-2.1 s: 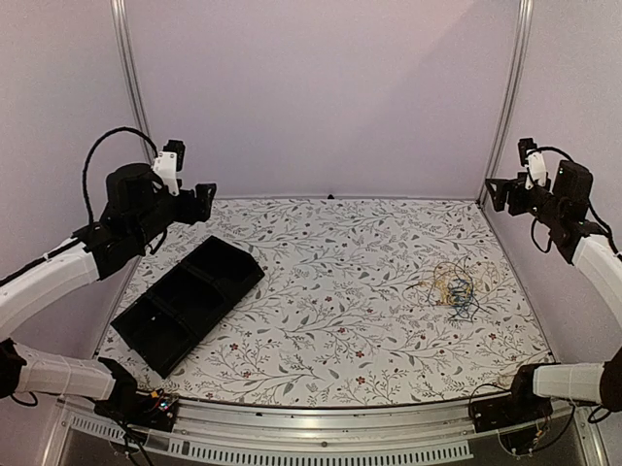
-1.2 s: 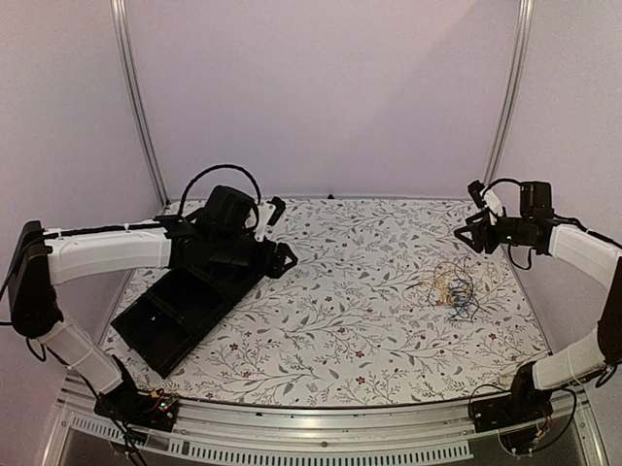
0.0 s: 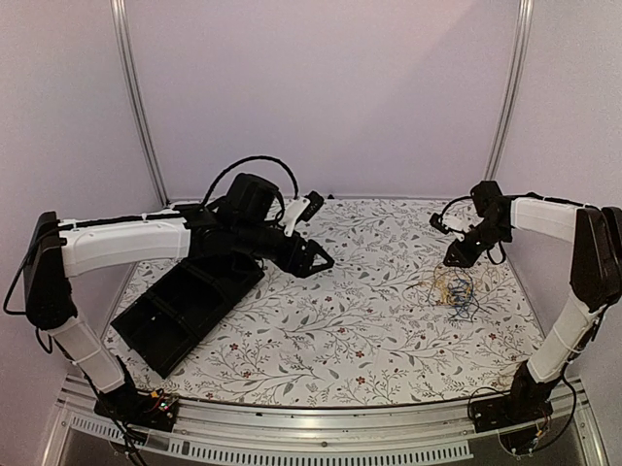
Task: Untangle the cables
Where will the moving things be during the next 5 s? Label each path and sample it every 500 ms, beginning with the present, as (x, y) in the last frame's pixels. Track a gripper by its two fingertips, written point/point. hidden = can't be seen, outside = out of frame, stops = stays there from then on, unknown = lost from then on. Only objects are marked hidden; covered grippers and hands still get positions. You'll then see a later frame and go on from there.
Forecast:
thin black cable: (448, 280) (448, 281) (439, 274) (439, 273) (439, 274) (433, 271) (420, 261) (364, 229) (260, 193) (207, 216) (233, 219)
thin yellow cable: (446, 289) (446, 289) (434, 300) (433, 300) (433, 300) (433, 301) (430, 301) (427, 300) (432, 295) stops
robot's left gripper: (313, 253)/(333, 265) (312, 252)/(332, 264) (331, 250)/(362, 263) (402, 262)/(426, 283) (394, 247)/(407, 257) (391, 249)/(391, 249) (365, 244)/(366, 244) (316, 209)/(316, 209) (197, 120)/(198, 120) (178, 147)/(178, 147) (200, 151)/(200, 151)
robot's right gripper: (445, 264)/(449, 259) (444, 265)/(445, 265) (417, 251)/(417, 251) (415, 247)/(415, 247) (421, 252)/(421, 252) (418, 274)/(418, 261) (416, 277)/(419, 268) (436, 284)/(437, 282) (443, 282)/(444, 281) (437, 282)/(446, 273) (423, 272)/(430, 256)

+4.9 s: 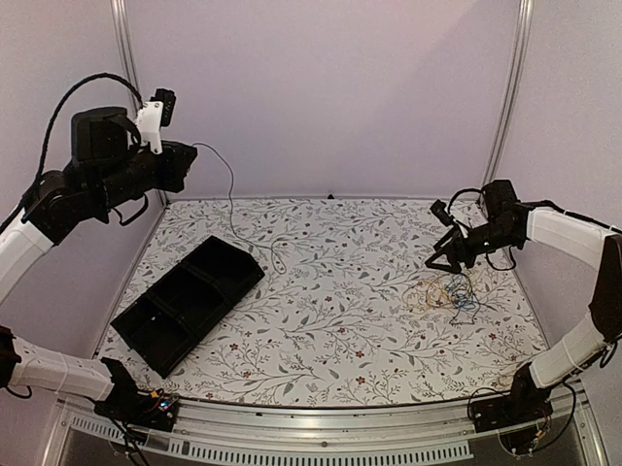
thin black cable: (236, 216) (223, 222) (199, 203) (211, 236) (218, 254) (217, 265) (219, 271) (219, 267) (223, 275) stops
robot's left gripper: (194, 152)/(194, 152) (194, 150)/(195, 150) (170, 133)/(171, 133) (184, 186)/(184, 186) (204, 222)/(205, 222) (215, 244)/(216, 244) (219, 267)/(220, 267) (204, 246)/(219, 246) (199, 240)/(216, 240) (230, 244)/(244, 247) (235, 294)/(249, 298)
robot's right gripper: (427, 264)/(436, 249) (423, 281)/(430, 266) (423, 283)/(431, 267) (424, 283)/(431, 268) (423, 286)/(430, 270) (422, 289)/(430, 274) (420, 292)/(427, 277) (420, 293)/(427, 278) (429, 278)/(438, 264) stops

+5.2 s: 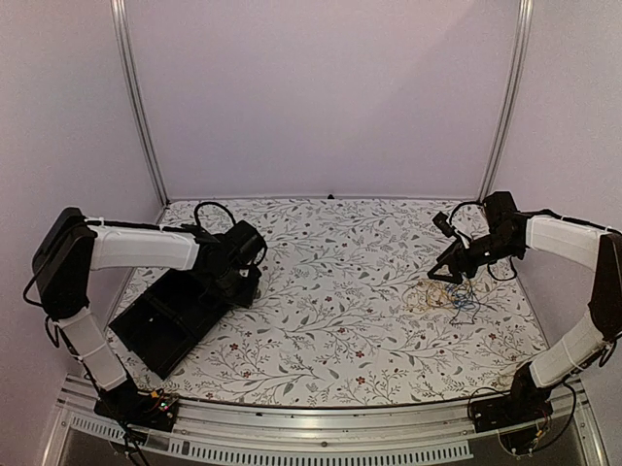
robot's left gripper: (237, 299)/(250, 302) (241, 295)/(242, 295) (230, 265)/(230, 266) (215, 262)/(227, 265) (229, 234)/(249, 240) (283, 256)/(301, 266) (232, 287)/(250, 292) (226, 292)/(240, 296) (231, 294)/(233, 295) (225, 278)/(225, 278) (217, 251)/(218, 251)
robot's right gripper: (430, 275)/(439, 261) (429, 277)/(439, 263) (429, 277)/(438, 263) (429, 276)/(438, 263) (451, 270)/(461, 258) (469, 334)/(476, 314) (459, 332)/(465, 310) (454, 333)/(460, 311) (453, 333)/(458, 312) stops

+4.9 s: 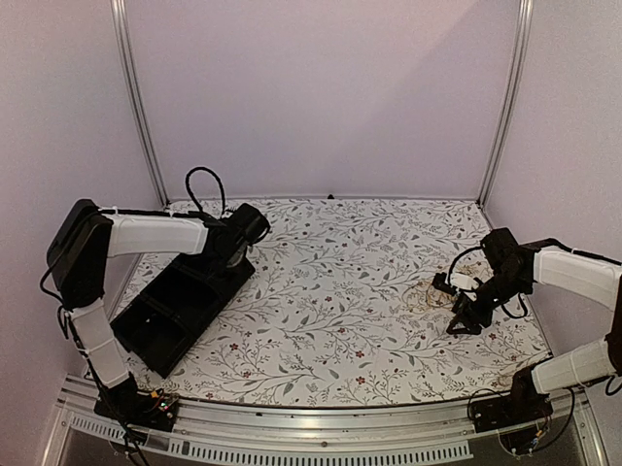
thin black cable: (465, 307) (465, 307) (465, 307) (465, 307) (465, 307) (462, 302) (457, 292) (451, 284) (437, 278) (431, 272) (408, 248)
robot's left gripper: (217, 255)/(218, 255) (218, 265)/(219, 265) (221, 271)/(224, 272) (213, 257)/(231, 262) (241, 249)/(259, 254) (300, 282)/(316, 292) (322, 269)/(337, 278) (367, 253)/(384, 272) (396, 237)/(412, 259) (411, 237)/(424, 255) (386, 204)/(387, 204)
robot's right gripper: (449, 331)/(455, 311) (448, 333)/(454, 314) (445, 335)/(450, 316) (441, 324)/(446, 306) (449, 316)/(455, 299) (462, 328)/(470, 311) (456, 315)/(456, 315) (442, 260)/(442, 260) (434, 257)/(434, 257) (433, 252)/(433, 252) (420, 266)/(418, 245)

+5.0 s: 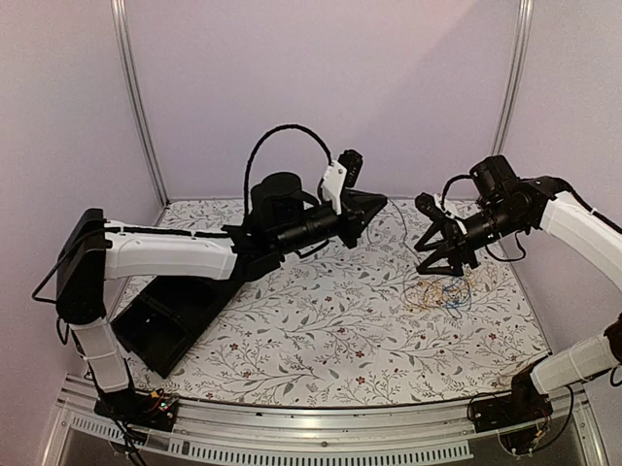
thin black cable: (406, 247) (353, 240) (271, 231) (217, 231) (209, 242) (199, 247) (199, 258) (208, 258) (207, 260) (208, 263) (209, 266)
robot's left gripper: (384, 200)/(384, 200) (348, 182)/(349, 182) (271, 189)/(272, 189) (212, 198)/(213, 198) (193, 222)/(193, 222) (172, 212)/(173, 212) (193, 239)/(193, 239) (216, 242)/(217, 242) (202, 243)/(202, 243) (199, 258)/(200, 258) (202, 260)/(205, 260)
robot's right gripper: (419, 271)/(417, 249) (398, 301)/(402, 284) (404, 309)/(410, 293) (408, 307)/(413, 291) (409, 307)/(415, 290) stops

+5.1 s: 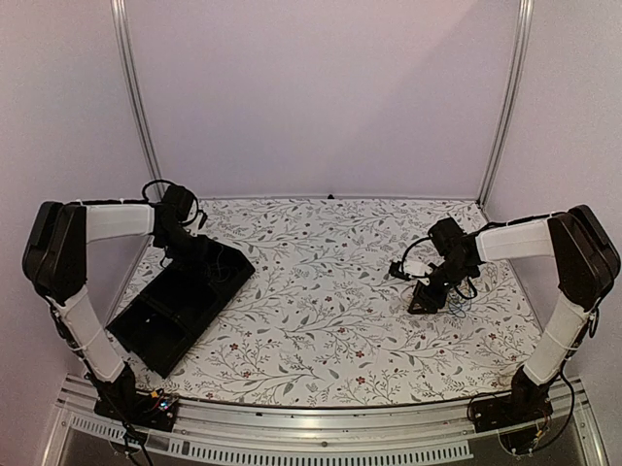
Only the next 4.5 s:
thin yellow cable: (436, 296) (436, 296) (436, 296) (436, 296) (436, 296) (437, 296) (438, 295) (438, 295) (438, 292) (435, 271)
thin blue cable: (457, 300) (457, 300) (457, 300) (457, 300) (457, 300) (457, 298) (457, 296) (457, 296) (455, 292) (444, 265)
robot's left gripper: (199, 260)/(206, 260) (192, 232)/(207, 233) (215, 258)/(227, 260) (221, 260)/(222, 260) (218, 269)/(219, 269) (191, 232)/(224, 233) (201, 168)/(235, 169) (289, 202)/(305, 209) (300, 214)/(314, 223) (339, 225)/(360, 238)
robot's right gripper: (410, 311)/(416, 295) (410, 312)/(415, 296) (409, 311)/(414, 295) (409, 311)/(414, 295) (409, 311)/(414, 295) (411, 296)/(416, 279) (460, 230)/(471, 218) (462, 261)/(472, 251) (451, 272)/(455, 267) (455, 221)/(455, 221)

